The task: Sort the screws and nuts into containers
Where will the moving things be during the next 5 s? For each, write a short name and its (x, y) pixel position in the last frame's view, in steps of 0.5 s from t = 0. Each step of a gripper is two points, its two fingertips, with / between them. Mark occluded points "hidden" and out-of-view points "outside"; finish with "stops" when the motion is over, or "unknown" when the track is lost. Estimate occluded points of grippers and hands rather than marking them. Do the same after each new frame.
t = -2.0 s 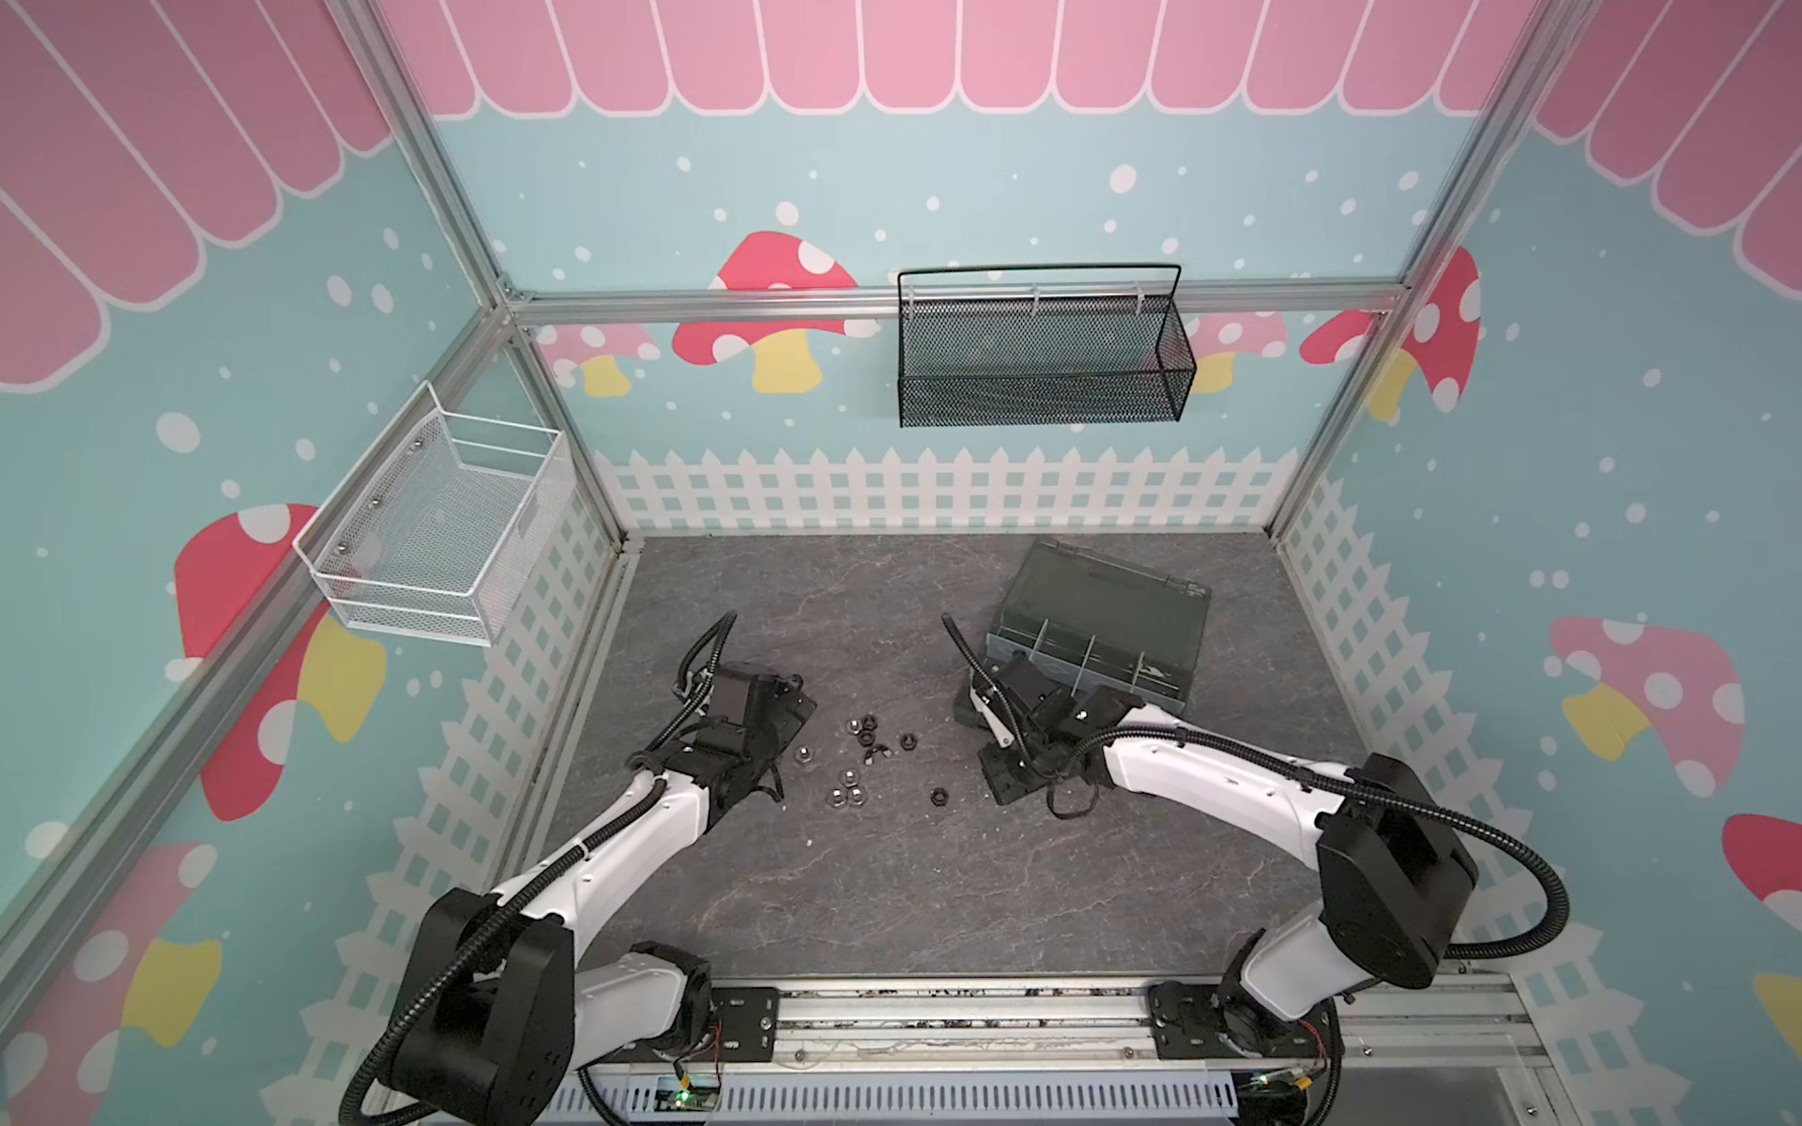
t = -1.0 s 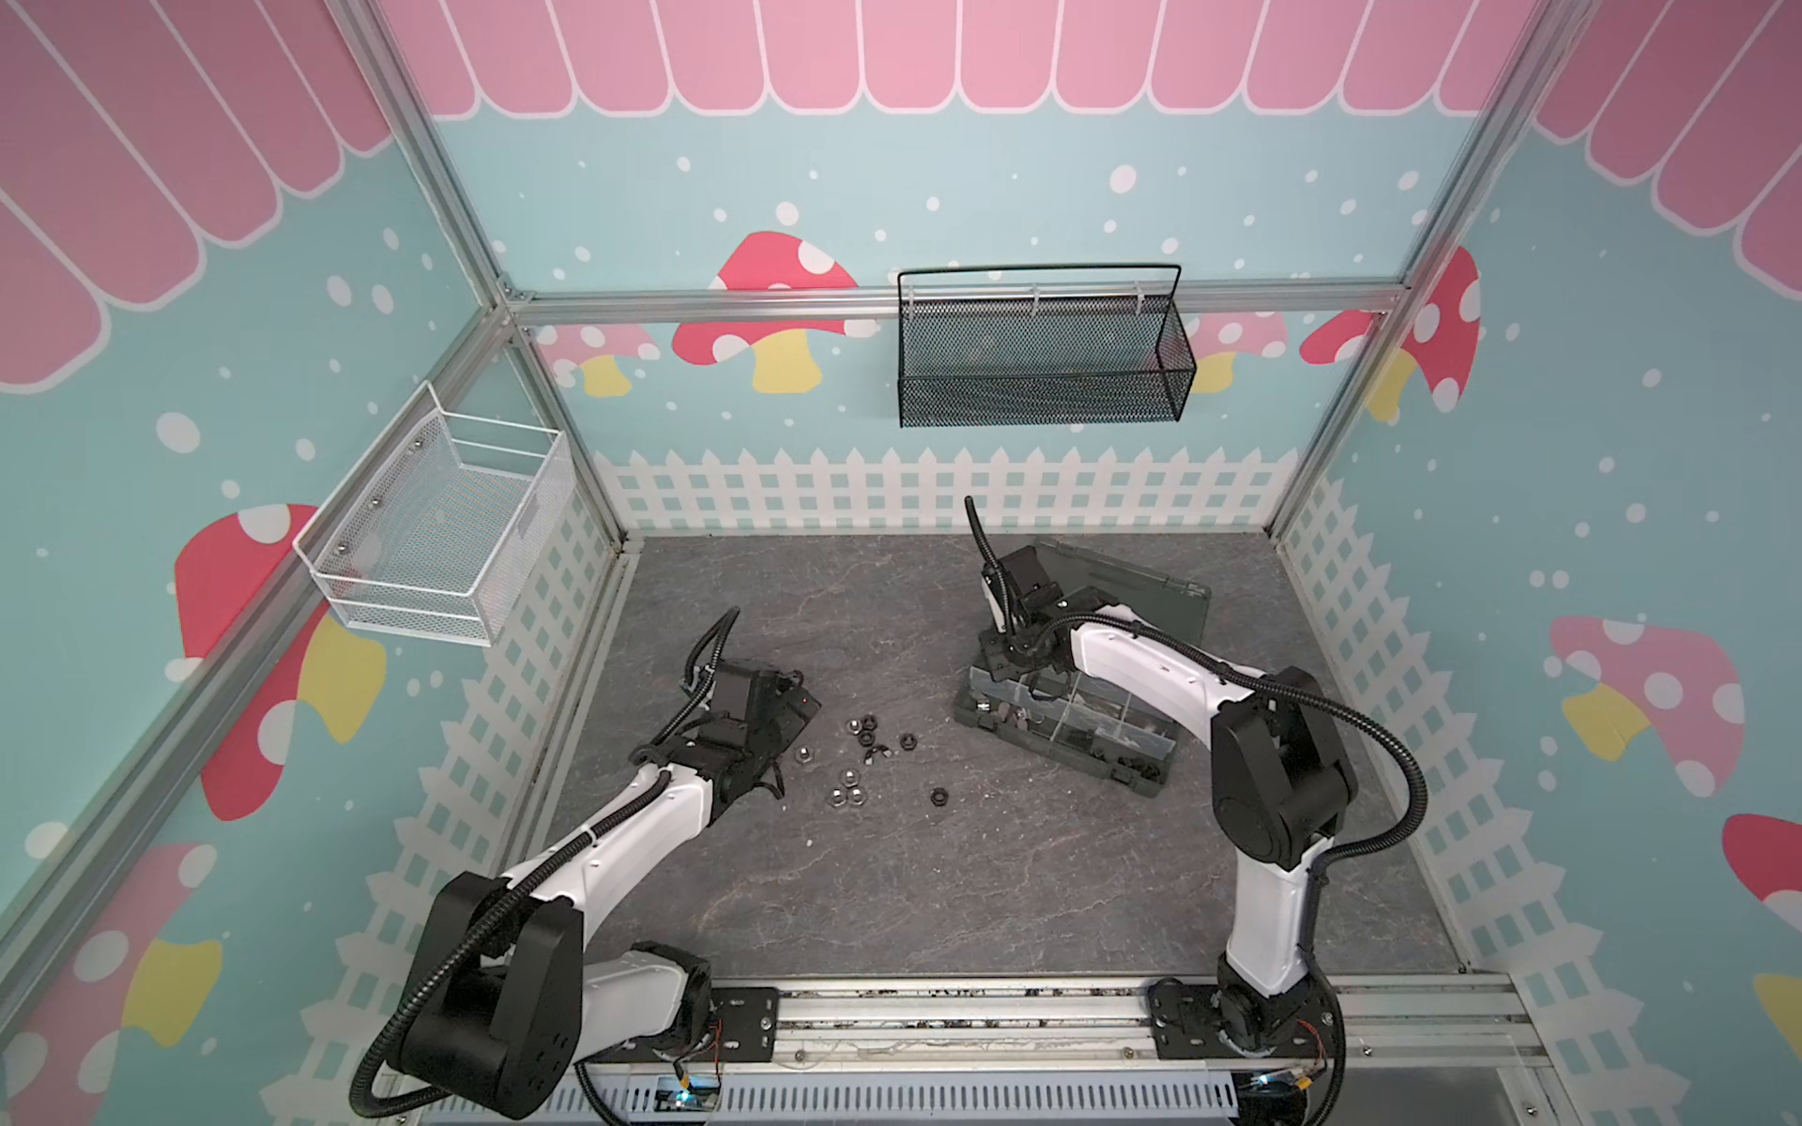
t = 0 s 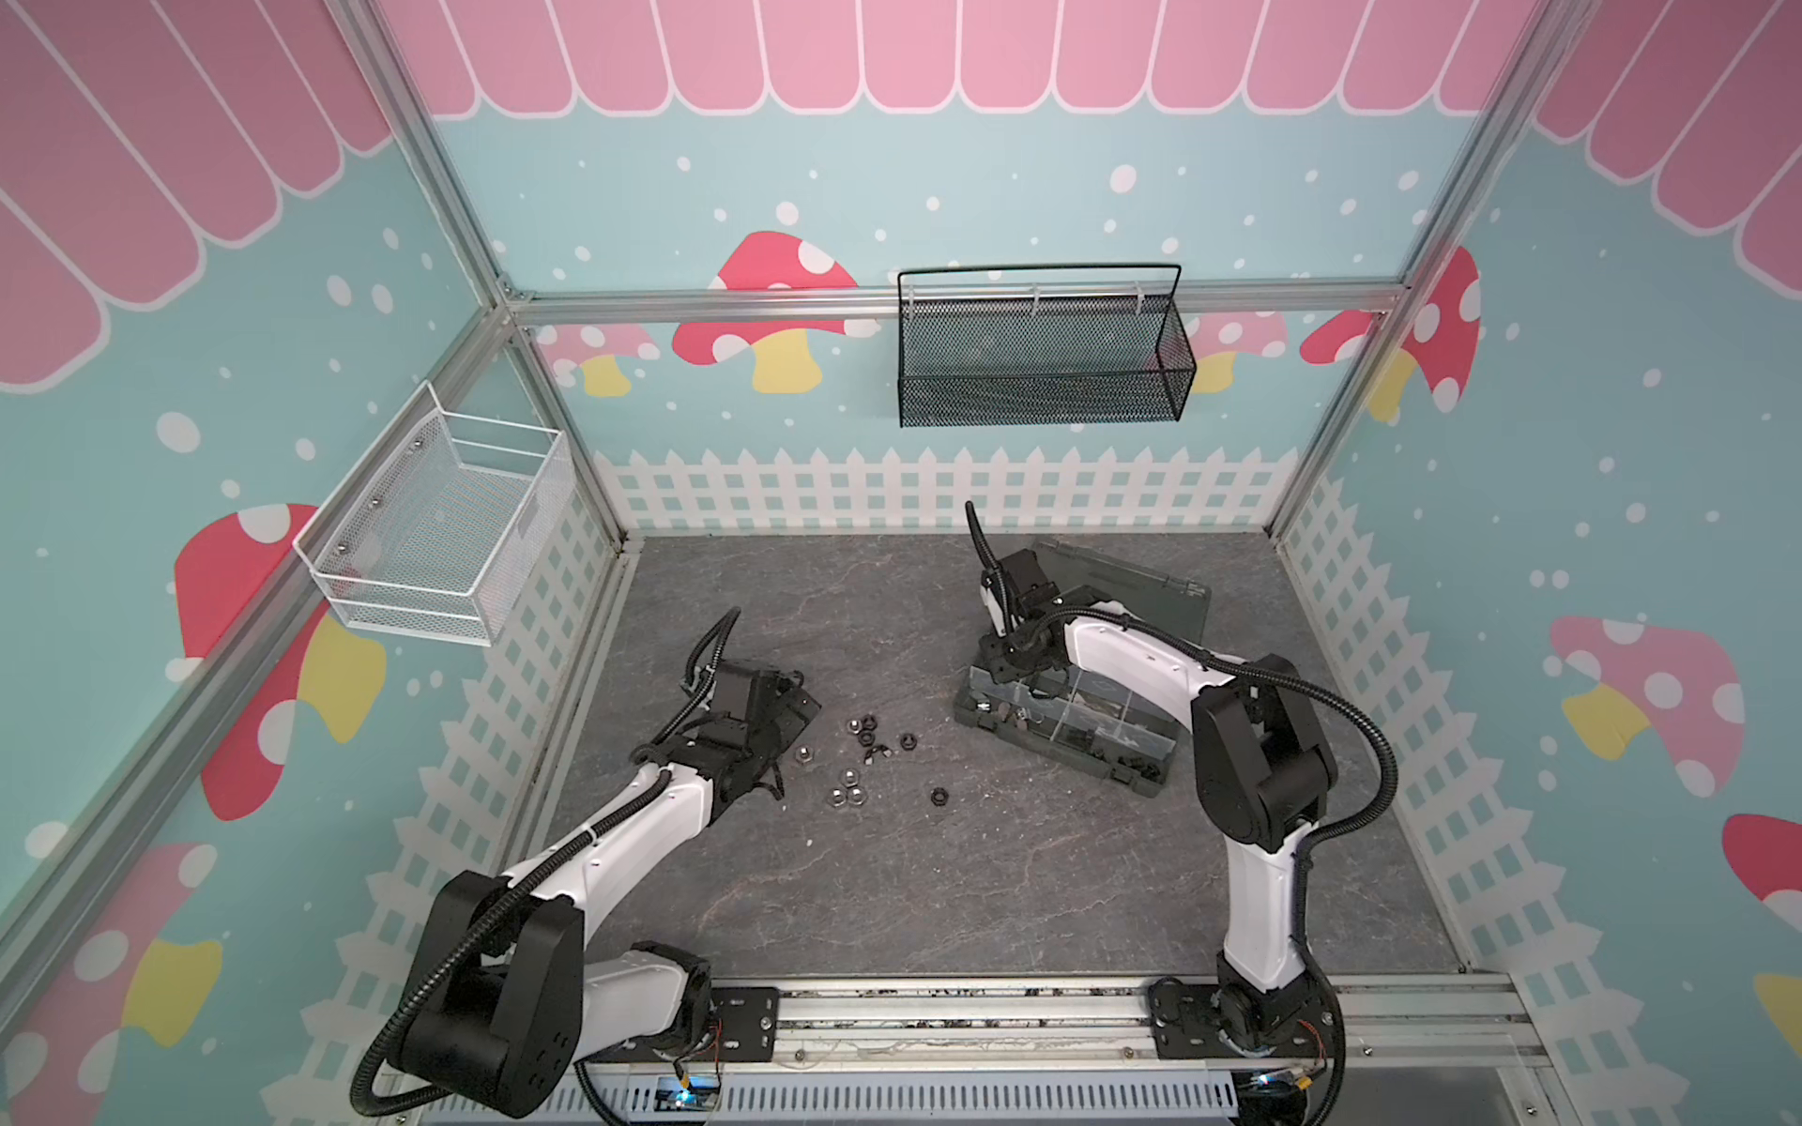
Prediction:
robot's right gripper: (998, 663)/(1013, 658) (934, 672)/(954, 660) (887, 765)/(908, 743) (874, 761)/(897, 736) (868, 750)/(884, 732) (865, 754)/(873, 744) (869, 756)/(875, 750) (878, 754)/(884, 749) (912, 703)/(913, 702) (951, 684)/(952, 683) (1012, 643)/(1013, 642)

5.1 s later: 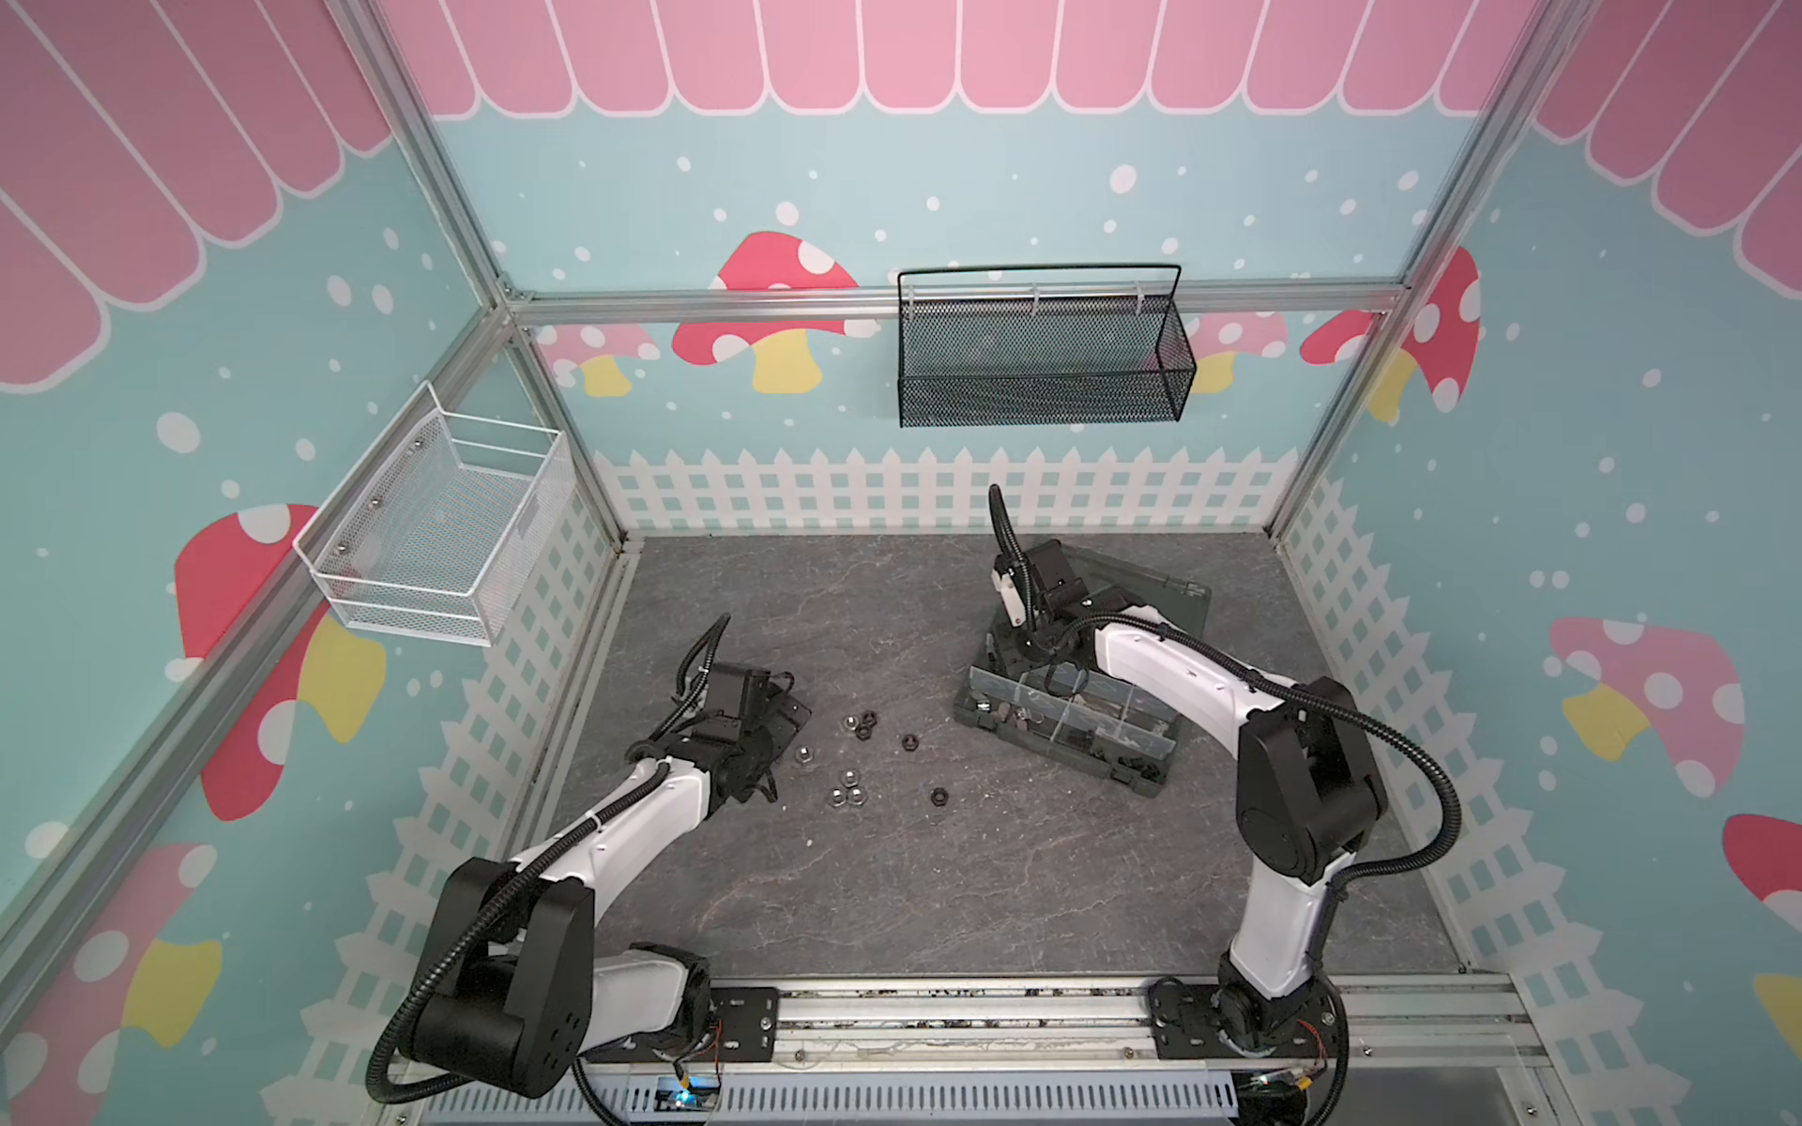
robot's left gripper: (753, 762)/(795, 707) (758, 761)/(801, 707) (762, 770)/(805, 720) (749, 765)/(793, 726) (733, 777)/(774, 756) (734, 780)/(771, 764) (738, 770)/(763, 758) stops
robot's right gripper: (1011, 647)/(1013, 647) (1002, 667)/(1018, 662) (1010, 640)/(1037, 633) (1018, 635)/(1055, 628) (1022, 625)/(1081, 616) stops

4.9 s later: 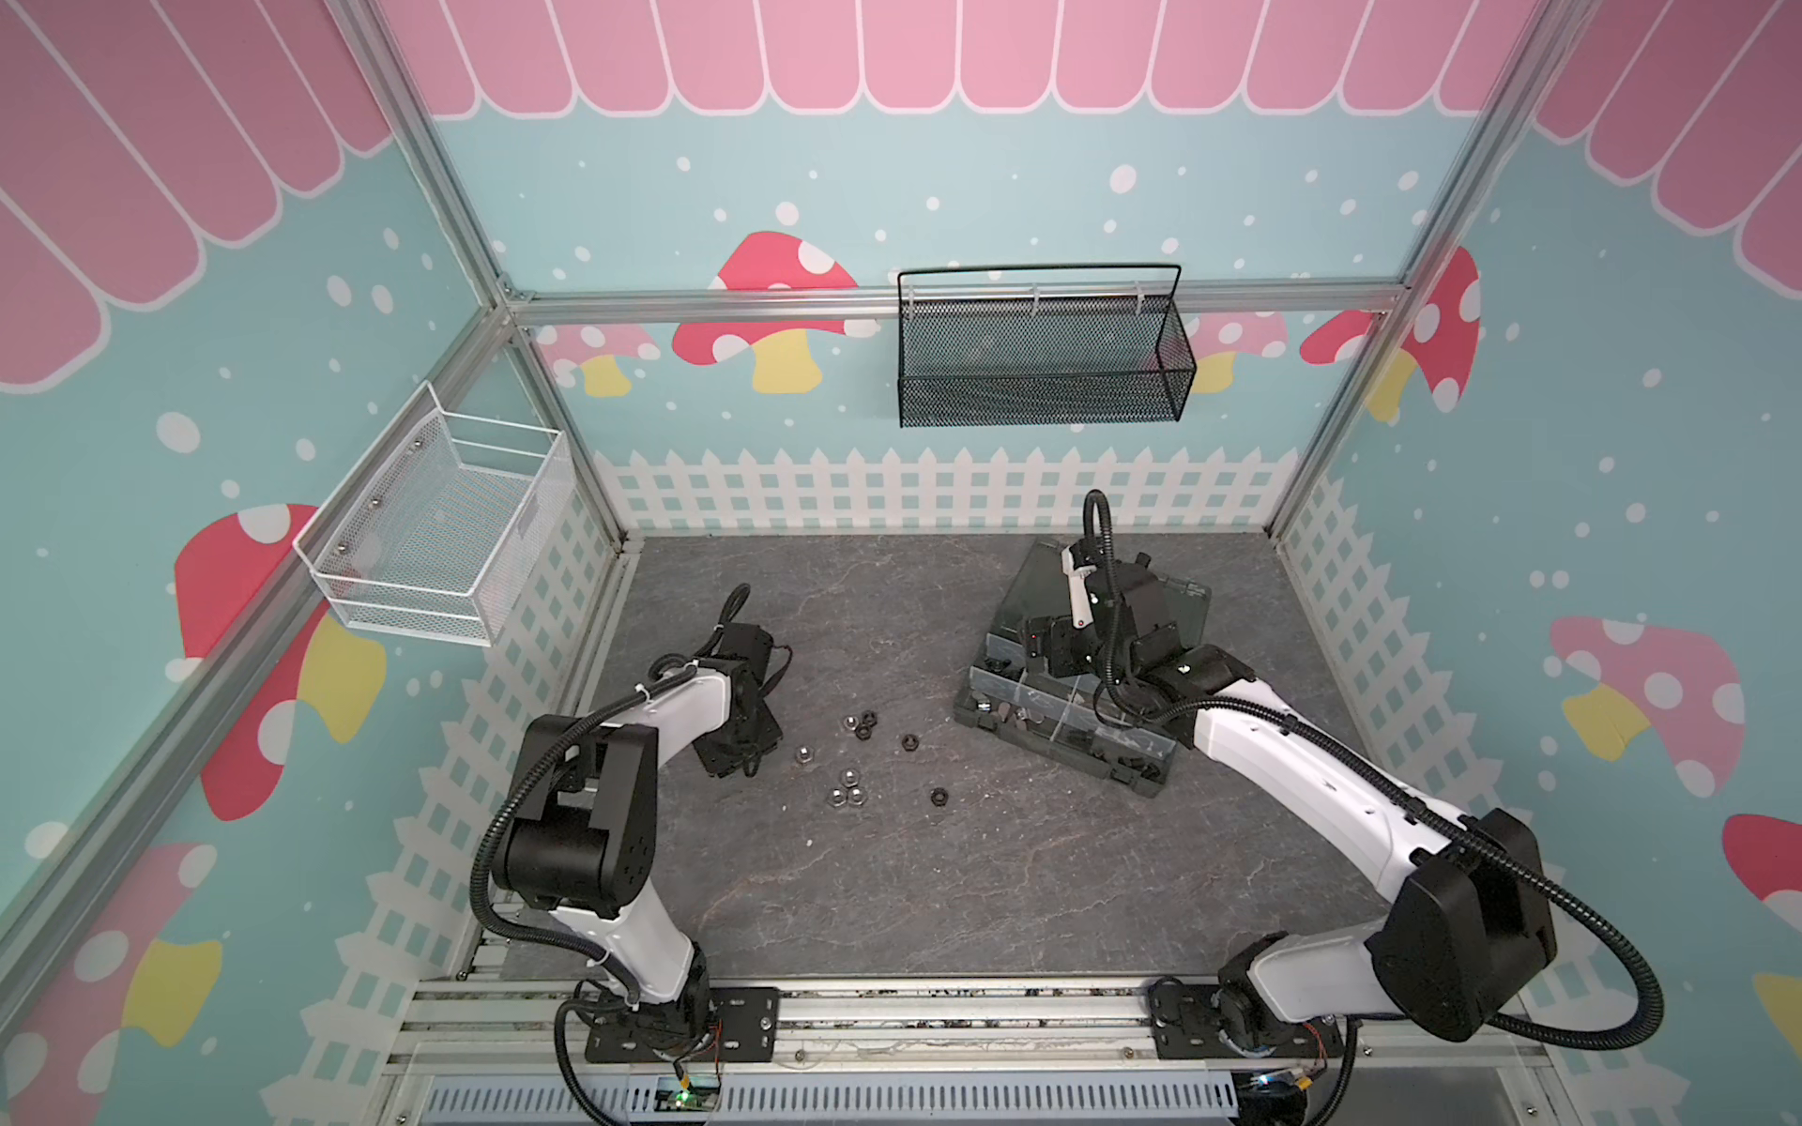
robot's left gripper: (730, 764)/(755, 751) (740, 758)/(748, 753) (741, 756)/(746, 754) (747, 760)/(749, 759) (785, 738)/(787, 738) (908, 676)/(909, 676) (1013, 638)/(1014, 638) (1013, 645)/(1015, 645) (1005, 652)/(1017, 651) (994, 647)/(1009, 646) (871, 655)/(910, 640)
robot's right gripper: (1021, 627)/(1089, 618) (1021, 627)/(1089, 618) (1021, 627)/(1089, 618) (1022, 626)/(1089, 618) (1028, 628)/(1097, 622) (1057, 631)/(1129, 630) (1083, 629)/(1158, 633) (1087, 627)/(1163, 631) (1086, 624)/(1162, 629) (1081, 624)/(1157, 628) (1041, 643)/(1108, 638)

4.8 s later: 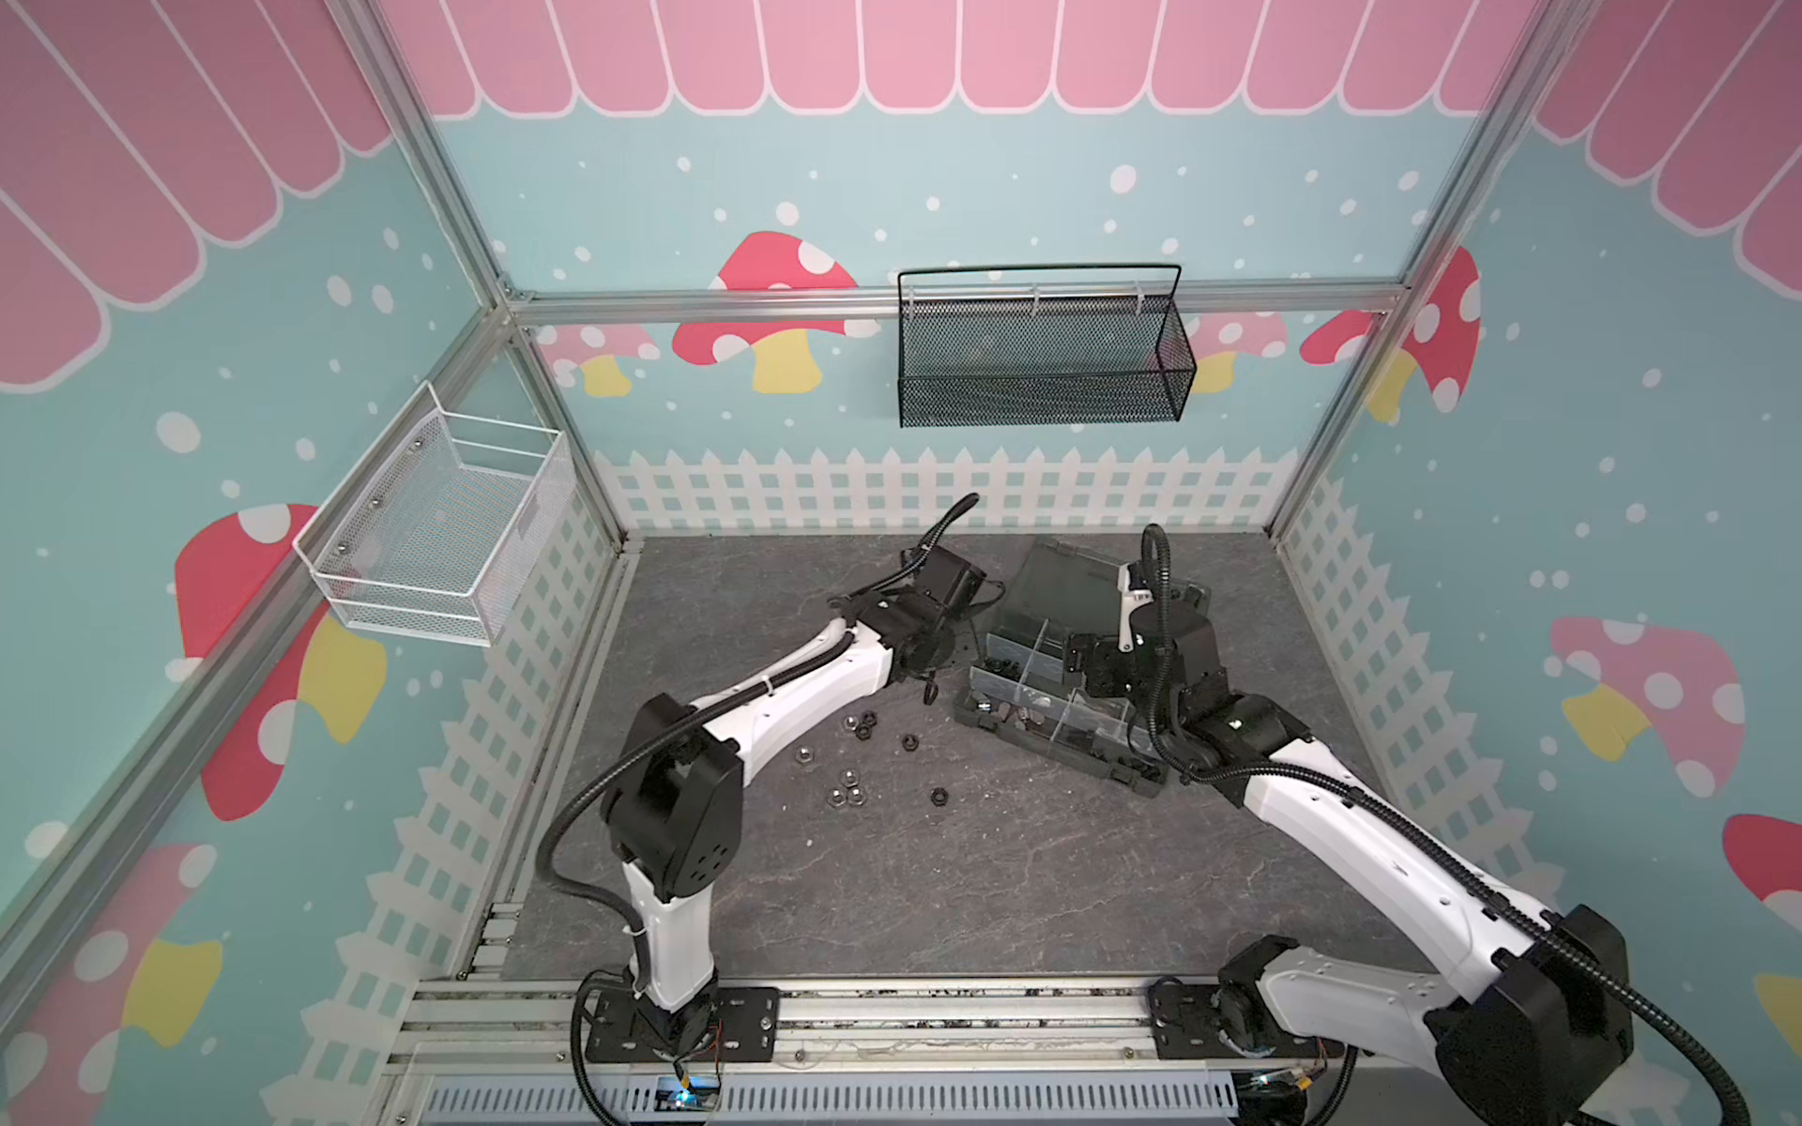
robot's left gripper: (935, 644)/(958, 639) (767, 704)/(828, 662) (681, 772)/(730, 712) (683, 779)/(731, 718) stops
robot's right gripper: (1064, 633)/(1139, 632) (966, 665)/(1020, 650) (871, 699)/(903, 680) (836, 716)/(856, 700) (837, 724)/(851, 710) (842, 726)/(856, 713) (842, 732)/(855, 718) (840, 741)/(852, 728) (841, 737)/(850, 728) (843, 745)/(852, 736) (863, 768)/(872, 759)

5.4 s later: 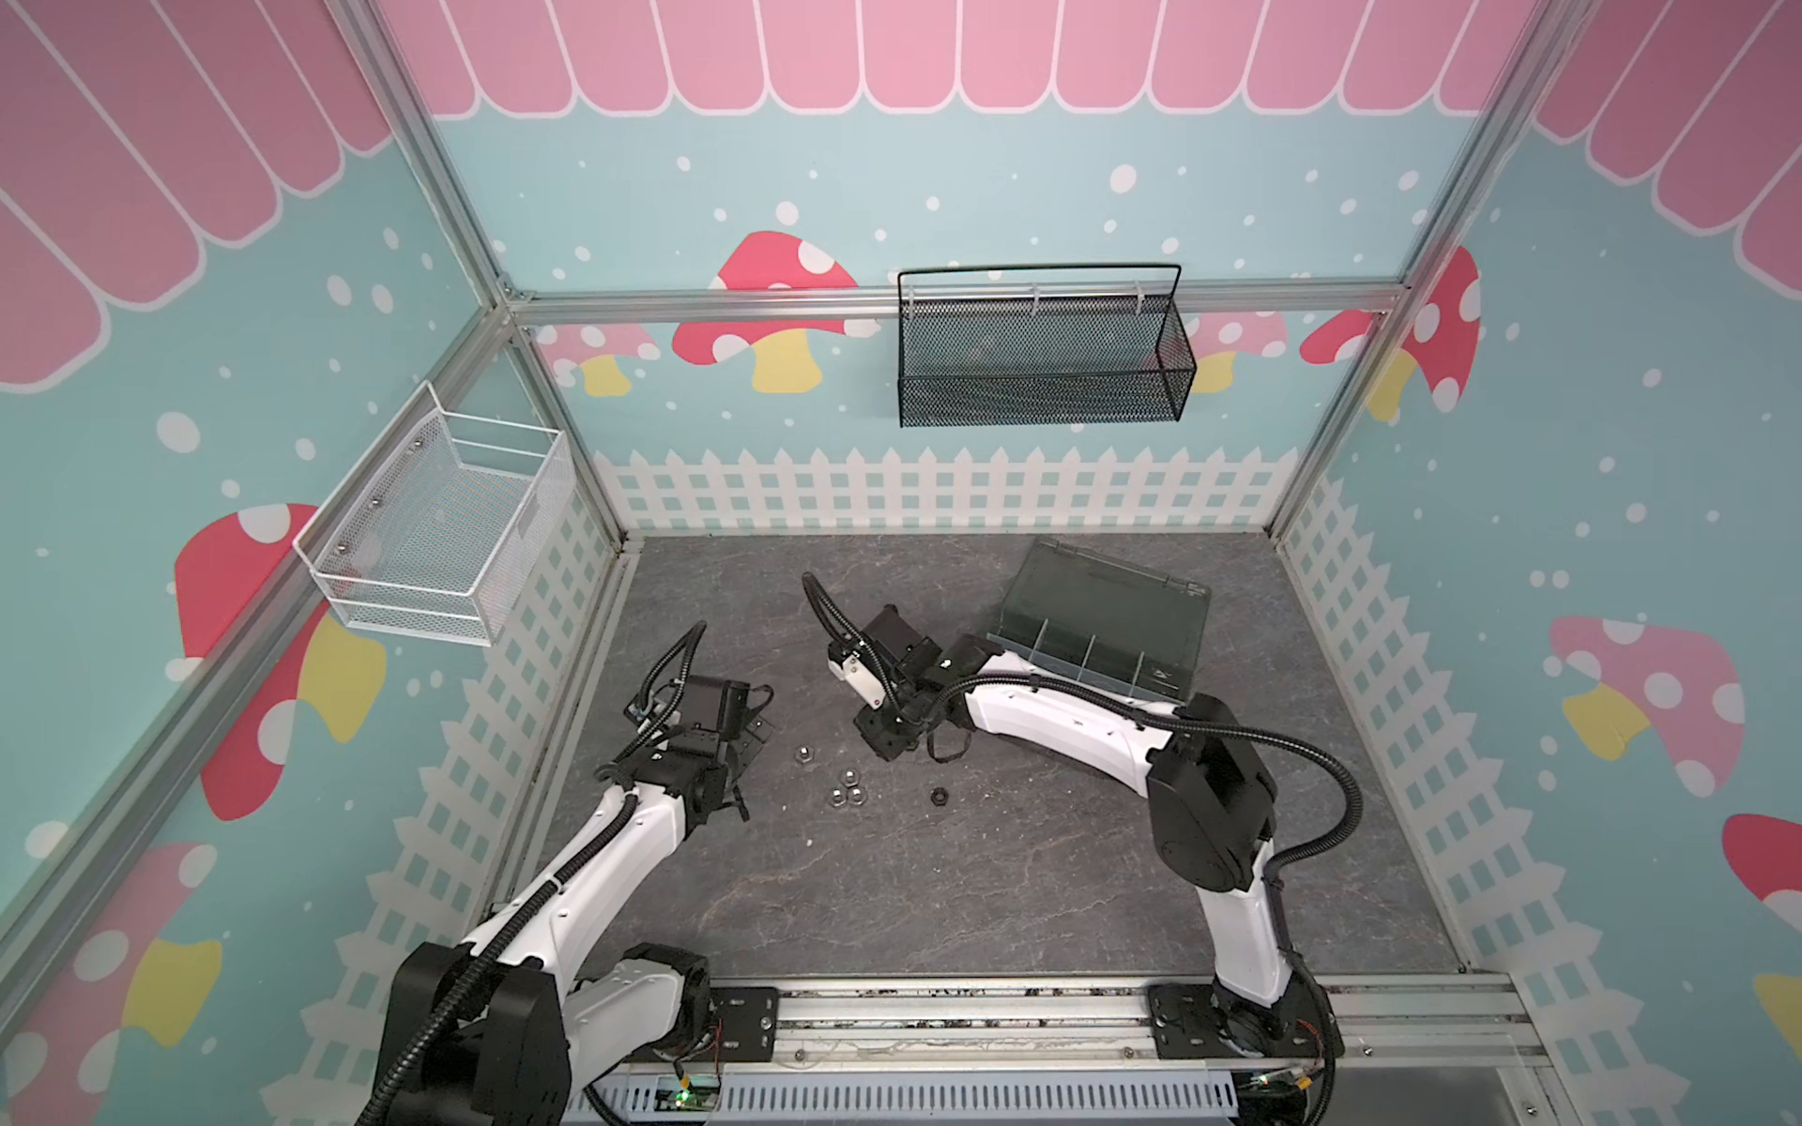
robot's right gripper: (872, 733)/(882, 724) (993, 680)/(1005, 676) (1042, 662)/(1054, 660) (1049, 678)/(1063, 676) (1042, 677)/(1068, 672) (915, 678)/(939, 665) (808, 747)/(830, 725) (791, 761)/(812, 736) (800, 759)/(813, 742) (801, 758)/(810, 747) (822, 758)/(831, 747)

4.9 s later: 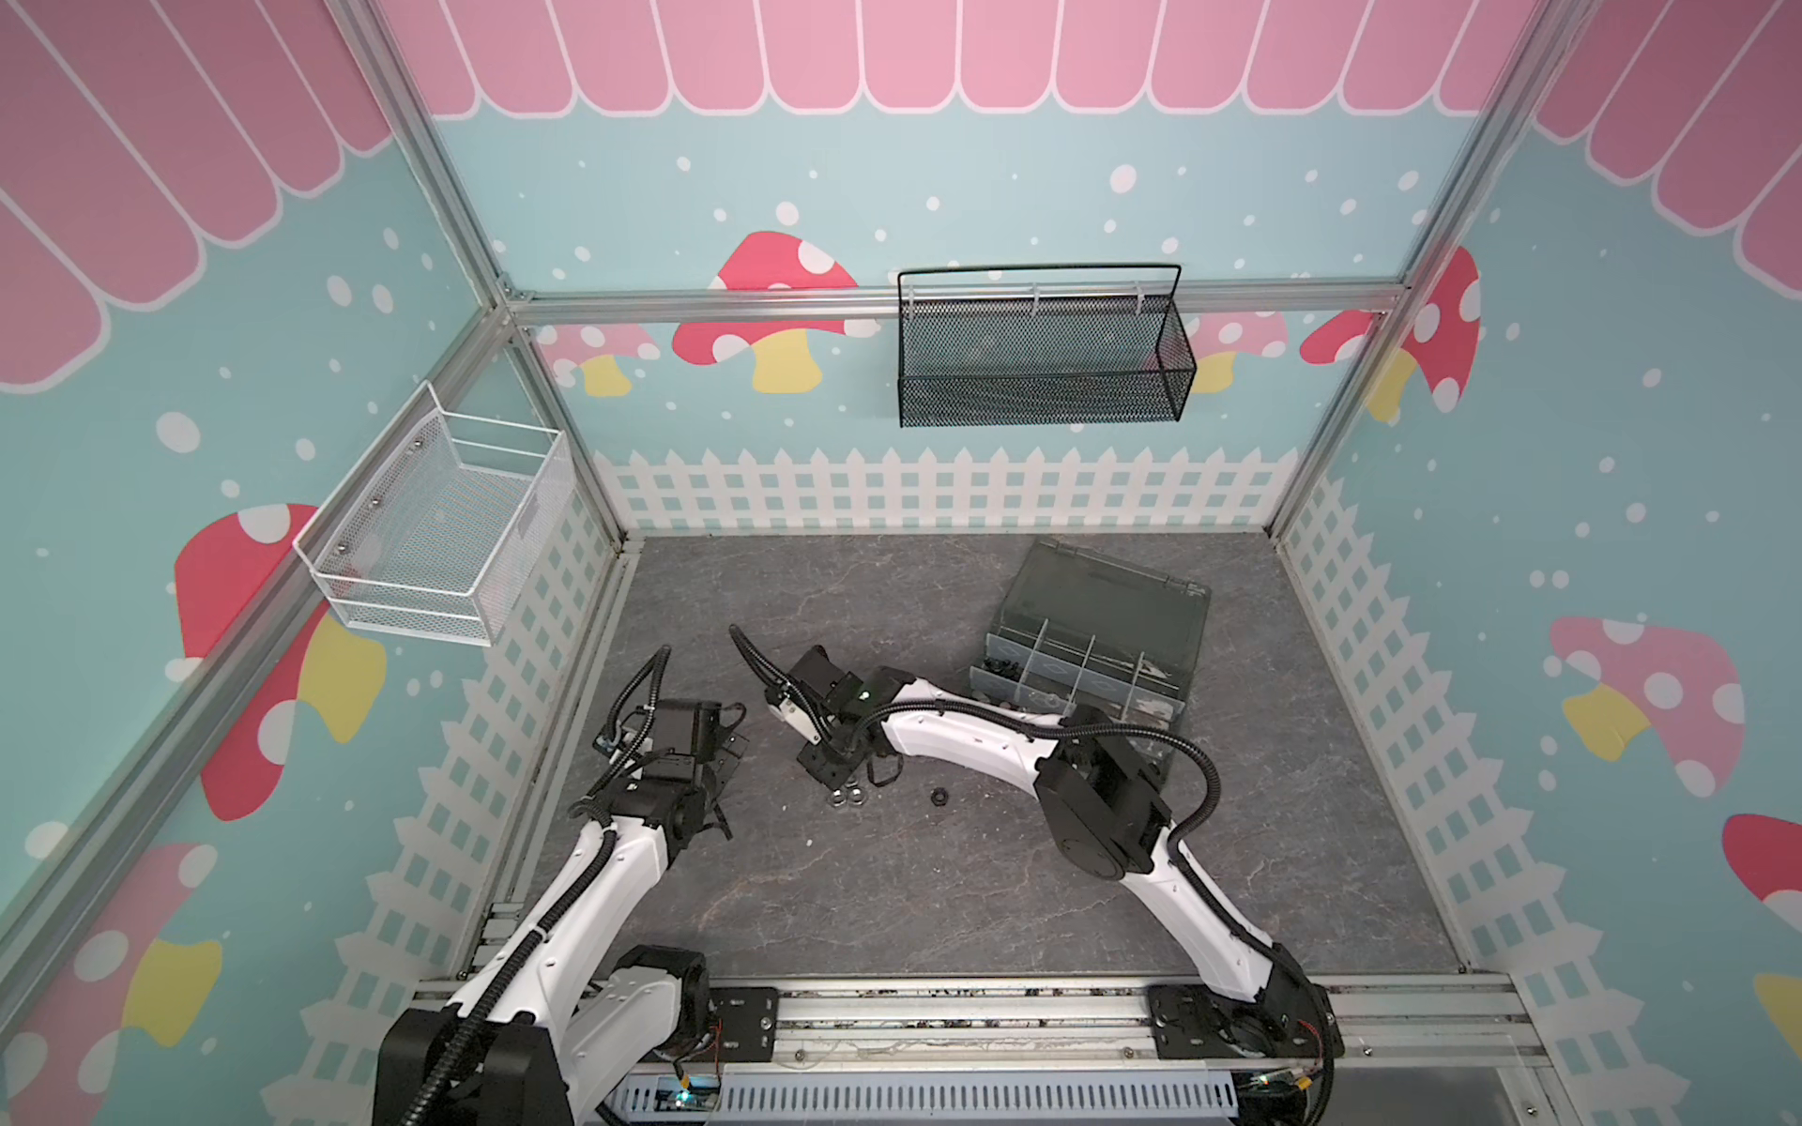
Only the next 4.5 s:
robot's left gripper: (680, 805)/(720, 739) (683, 805)/(724, 740) (693, 800)/(735, 737) (743, 768)/(792, 714) (750, 766)/(800, 714) (751, 764)/(801, 712) (745, 764)/(794, 711) (713, 777)/(758, 718) stops
robot's right gripper: (820, 765)/(830, 754) (867, 694)/(879, 685) (1010, 663)/(1023, 659) (1048, 667)/(1062, 665) (1043, 680)/(1056, 678) (1039, 681)/(1065, 677) (1003, 678)/(1029, 670) (882, 764)/(902, 746) (849, 808)/(869, 784) (851, 805)/(865, 787)

